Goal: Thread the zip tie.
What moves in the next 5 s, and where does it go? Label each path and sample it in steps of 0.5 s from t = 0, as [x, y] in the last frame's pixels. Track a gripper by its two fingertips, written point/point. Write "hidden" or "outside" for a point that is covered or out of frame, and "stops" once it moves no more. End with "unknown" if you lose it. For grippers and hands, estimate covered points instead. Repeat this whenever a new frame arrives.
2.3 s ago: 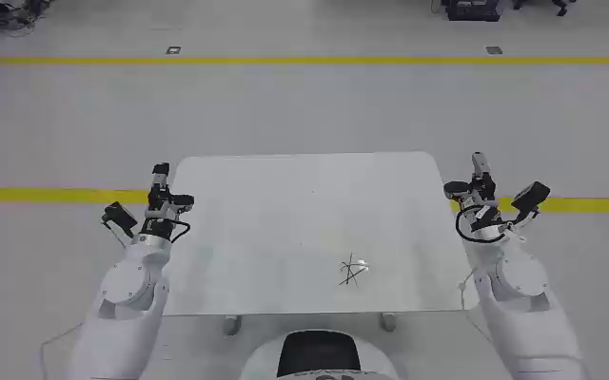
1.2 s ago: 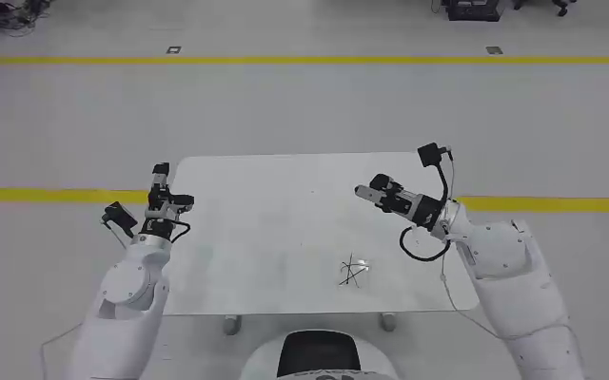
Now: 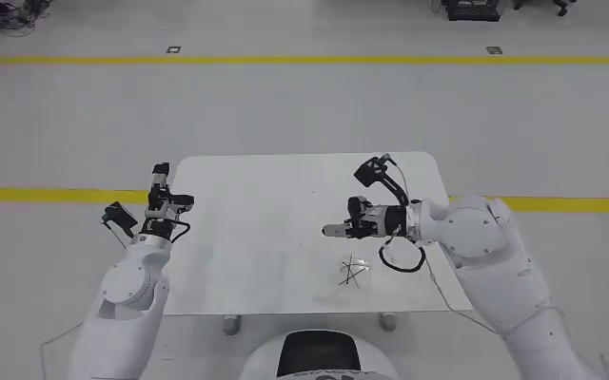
robot's right gripper: [324, 233]/[352, 208] [316, 252]/[347, 225] [308, 292]/[340, 259] [313, 290]/[348, 261] [317, 293]/[354, 266] [320, 293]/[359, 269] [325, 292]/[365, 268] [326, 283]/[369, 260] [327, 284]/[369, 261] [327, 278]/[368, 258] [335, 275]/[366, 256]

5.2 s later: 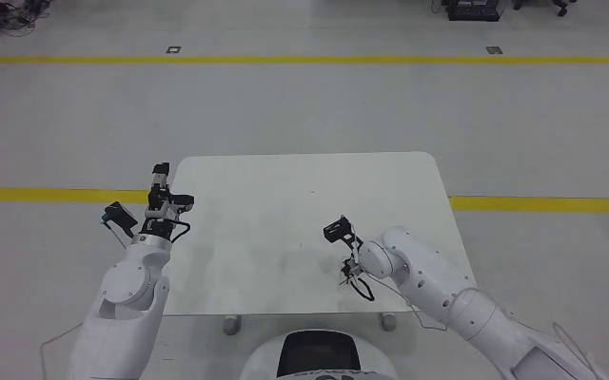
robot's right gripper: [341, 272]/[358, 262] [341, 275]/[356, 267] [343, 272]/[356, 267] [341, 271]/[356, 266] [341, 271]/[354, 266] [338, 271]/[351, 267] stops

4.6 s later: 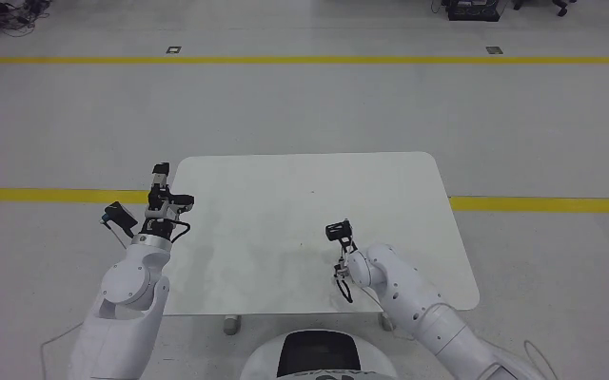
robot's right gripper: [338, 267]/[349, 264] [335, 269]/[349, 265] [344, 267]/[345, 267] [346, 265]/[347, 265] [346, 257]/[347, 257] [343, 251]/[344, 251] [321, 213]/[322, 212] [321, 213]/[322, 212] [321, 213]/[322, 212] [323, 192]/[324, 192] [324, 188]/[325, 188]

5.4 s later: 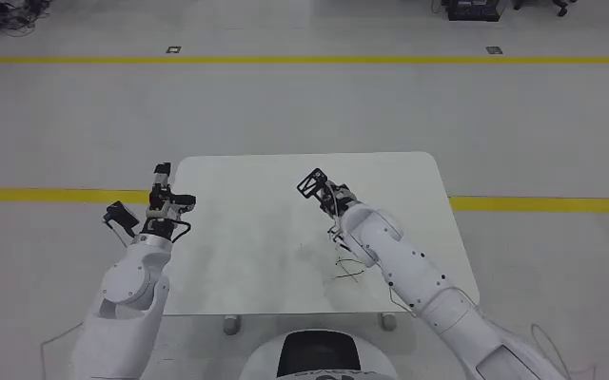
black zip tie: hidden [313, 172] [305, 165] [302, 159] stops
robot's left gripper: [187, 197]/[164, 164] [182, 191]/[169, 158] [212, 204]/[206, 167] [218, 198]/[216, 164] [239, 188]/[240, 157] [247, 191]/[250, 155] [257, 184]/[264, 147] [276, 181]/[280, 137] [282, 177]/[287, 133] [286, 175]/[290, 134] [292, 161]/[292, 161]
robot's right gripper: [324, 188]/[324, 187] [314, 174]/[314, 174] [306, 162]/[306, 161] [305, 158]/[305, 157] stops

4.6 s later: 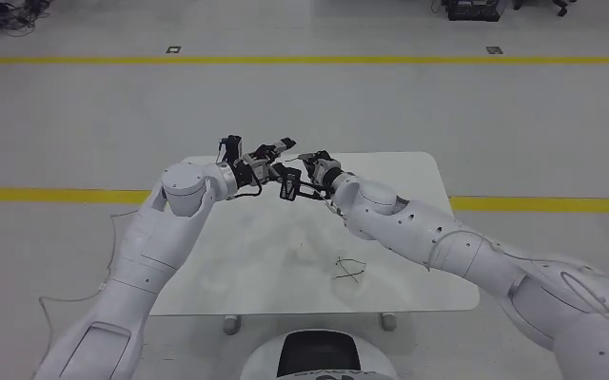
black zip tie: [302, 158] [302, 158] [302, 158] [302, 158] [299, 159] [285, 165] [271, 172] [259, 177] [253, 182] [242, 187] [242, 193]
robot's left gripper: [287, 173]/[291, 139] [291, 161]/[291, 161] [290, 161]/[291, 149] [293, 163]/[295, 149] [294, 158]/[294, 157] [281, 165]/[281, 165] [269, 166]/[269, 166] [253, 184]/[253, 184] [247, 183]/[247, 183] [234, 192]/[234, 192] [232, 195]/[232, 194]
robot's right gripper: [305, 156]/[305, 155] [305, 156]/[305, 155] [305, 156]/[305, 155] [305, 156]/[305, 155] [305, 156]/[305, 155] [302, 175]/[311, 137] [302, 182]/[315, 133] [285, 204]/[306, 157] [279, 206]/[305, 169] [275, 200]/[295, 198] [283, 197]/[293, 208]

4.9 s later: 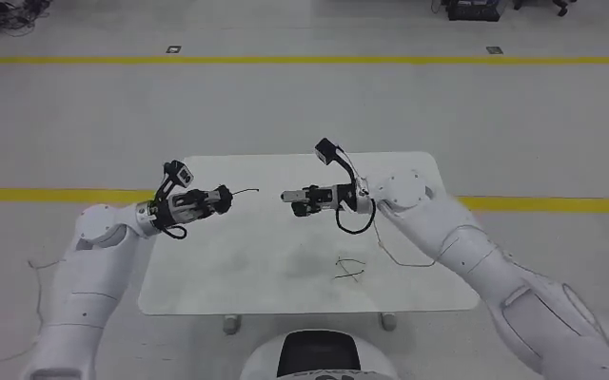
black zip tie: [241, 191] [249, 202] [255, 206] [259, 208] [261, 208] [263, 208] [265, 209] [267, 210] [267, 209] [267, 206] [265, 204]
robot's left gripper: [232, 195]/[232, 194] [242, 207]/[242, 207] [248, 213]/[247, 212] [248, 212]/[247, 212] [249, 215]/[249, 215] [251, 211]/[250, 211] [252, 214]/[252, 214] [255, 217]/[255, 216] [257, 221]/[242, 204] [258, 225]/[236, 198] [259, 218]/[237, 191]
robot's right gripper: [284, 196]/[294, 206] [295, 187]/[289, 222] [289, 187]/[283, 225] [298, 176]/[284, 216] [286, 191]/[281, 211] [285, 196]/[281, 212] [282, 202]/[281, 207] [283, 207]/[283, 207] [284, 206]/[284, 206] [282, 203]/[282, 203] [278, 202]/[278, 202]

